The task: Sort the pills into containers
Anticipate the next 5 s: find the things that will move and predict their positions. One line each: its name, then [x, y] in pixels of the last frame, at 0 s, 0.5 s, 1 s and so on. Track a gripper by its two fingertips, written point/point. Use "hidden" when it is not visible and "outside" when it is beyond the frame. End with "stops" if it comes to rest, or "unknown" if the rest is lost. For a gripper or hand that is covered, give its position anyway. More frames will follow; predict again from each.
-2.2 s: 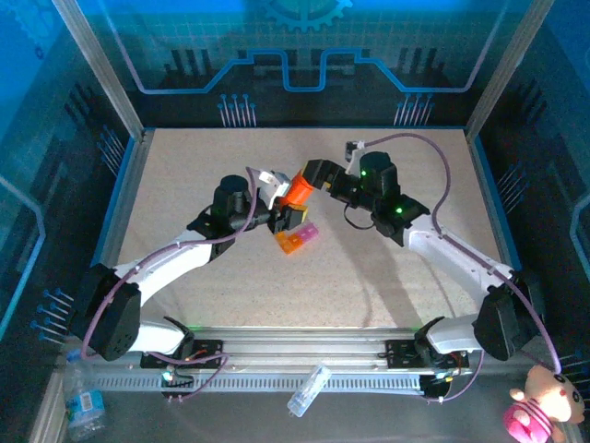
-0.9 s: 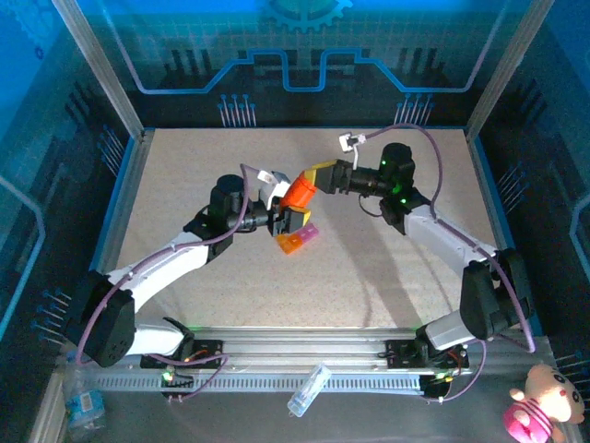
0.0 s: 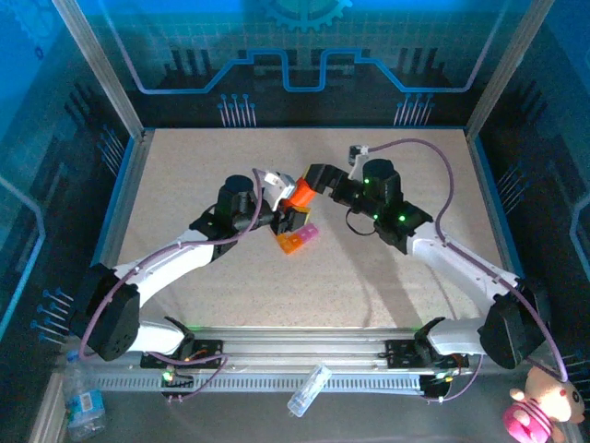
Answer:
robot's right gripper: [307, 171]/[326, 179] [304, 173]/[314, 178] [308, 178]/[312, 176] [317, 168]/[325, 167] [319, 170]/[336, 178] [304, 172]/[317, 178] [311, 175]/[316, 174] [317, 170]/[321, 168] [331, 167]/[346, 177] [309, 167]/[326, 176] [304, 170]/[314, 174]

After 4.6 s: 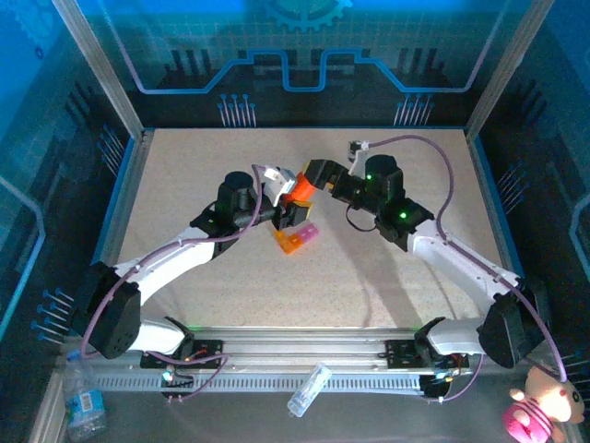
orange bottle cap: [311, 174] [311, 175] [312, 176] [314, 177] [315, 178] [318, 180] [320, 182] [321, 182] [320, 178] [319, 174] [316, 172]
robot's left gripper: [301, 192]/[310, 205] [301, 193]/[311, 205] [307, 194]/[316, 206] [305, 195]/[314, 207] [302, 196]/[311, 209] [303, 197]/[313, 210] [305, 196]/[314, 209] [310, 203]/[318, 215] [307, 198]/[315, 210] [305, 194]/[314, 206] [299, 186]/[310, 199]
robot's right gripper: [306, 167]/[322, 175] [305, 170]/[315, 173] [314, 173]/[315, 171] [331, 162]/[337, 163] [323, 166]/[338, 176] [312, 172]/[324, 180] [315, 172]/[322, 174] [320, 181]/[322, 175] [322, 176]/[321, 173] [321, 169]/[328, 164] [320, 168]/[337, 175]

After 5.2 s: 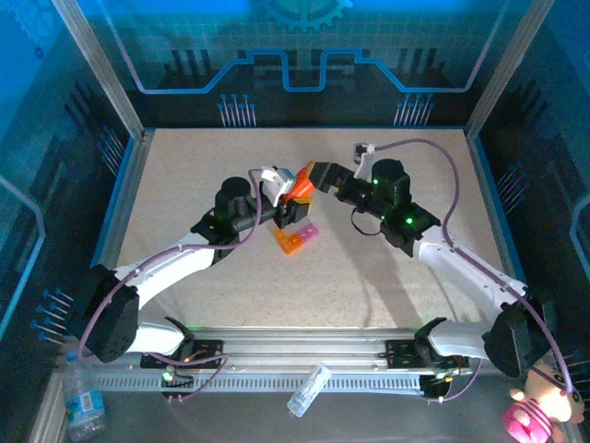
orange pill bottle: [300, 187] [300, 187] [300, 188] [300, 192] [296, 198] [288, 203] [283, 205] [277, 206] [271, 208] stops
orange bottle cap: [314, 172] [314, 172] [318, 171] [334, 169] [344, 168] hidden hidden [366, 239] stops
robot's left gripper: [300, 186]/[311, 199] [301, 187]/[312, 200] [303, 189]/[313, 202] [306, 195]/[315, 208] [297, 200]/[307, 212] [290, 203]/[301, 215] [286, 208]/[297, 220] [278, 210]/[289, 221] [268, 210]/[281, 219] stops
robot's right gripper: [311, 168]/[329, 176] [308, 166]/[321, 172] [313, 171]/[320, 170] [322, 168]/[324, 164] [354, 185]/[365, 187] [359, 229]/[374, 230] [354, 235]/[378, 237] [341, 196]/[372, 194] [306, 208]/[326, 204] [299, 220]/[318, 214] [311, 231]/[330, 225]

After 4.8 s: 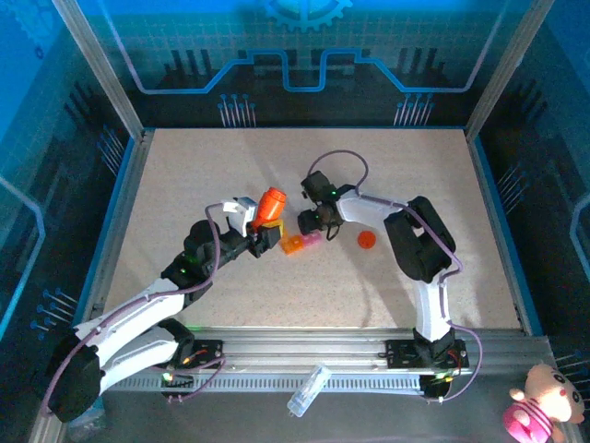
orange pill bottle: [267, 209] [267, 209] [260, 206] [240, 197] [240, 197] [240, 197] [250, 204] [263, 213] [277, 222] [285, 229] [292, 235]
orange and pink pill organizer: [301, 241] [302, 244] [302, 244] [303, 246] [311, 244] [318, 242] [321, 241] stops
robot's left gripper: [268, 212]/[281, 221] [268, 212]/[281, 221] [259, 207]/[273, 216] [239, 197]/[255, 203] [238, 197]/[254, 203] [238, 198]/[254, 204] [239, 198]/[255, 204] [253, 208]/[267, 215] [276, 226]/[288, 235] [284, 234]/[295, 243] [289, 242]/[300, 251]
robot's right gripper: [306, 227]/[325, 221] [314, 227]/[337, 222] [286, 233]/[315, 221] [281, 242]/[309, 228] [283, 245]/[311, 231] [298, 245]/[327, 232] [302, 232]/[332, 223] [326, 215]/[354, 215] [326, 228]/[348, 228] [322, 227]/[343, 229] [330, 228]/[342, 229]

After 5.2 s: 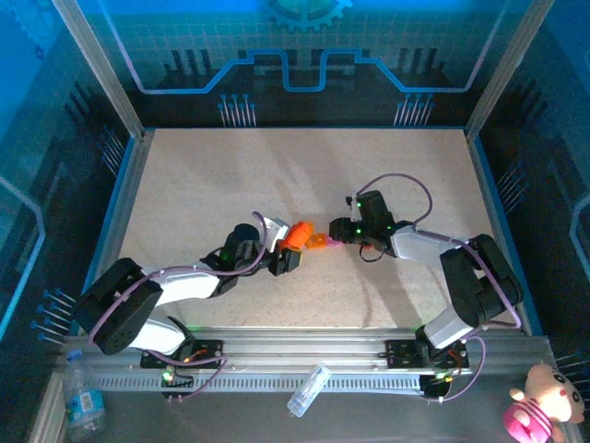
robot's right gripper: [331, 229]/[341, 230] [332, 234]/[342, 235] [332, 234]/[347, 234] [334, 233]/[350, 233] [335, 237]/[351, 237] [332, 238]/[347, 238] [331, 242]/[347, 242] [327, 243]/[344, 242] [328, 241]/[344, 241] stops

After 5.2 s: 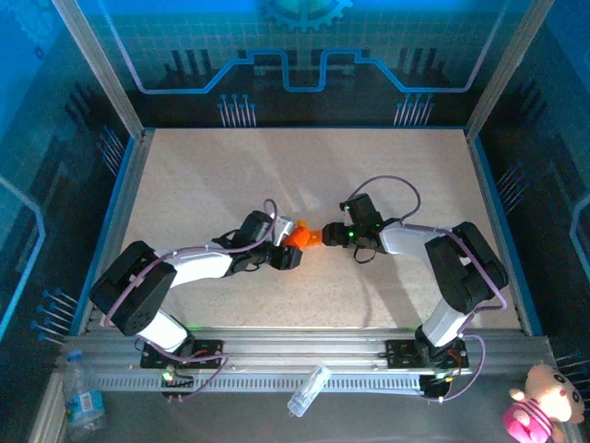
orange pill bottle: [295, 240] [295, 240] [295, 243] [293, 240] [292, 236] [293, 237] [294, 237] [294, 236] [294, 237] [292, 233] [290, 219]
robot's right gripper: [326, 236]/[344, 237] [327, 231]/[344, 233] [328, 233]/[340, 233] [325, 234]/[337, 235] [324, 235]/[337, 236] [324, 235]/[337, 236] [324, 235]/[337, 236] [324, 235]/[337, 236] [324, 235]/[337, 236] [323, 235]/[338, 236] [328, 223]/[345, 225]

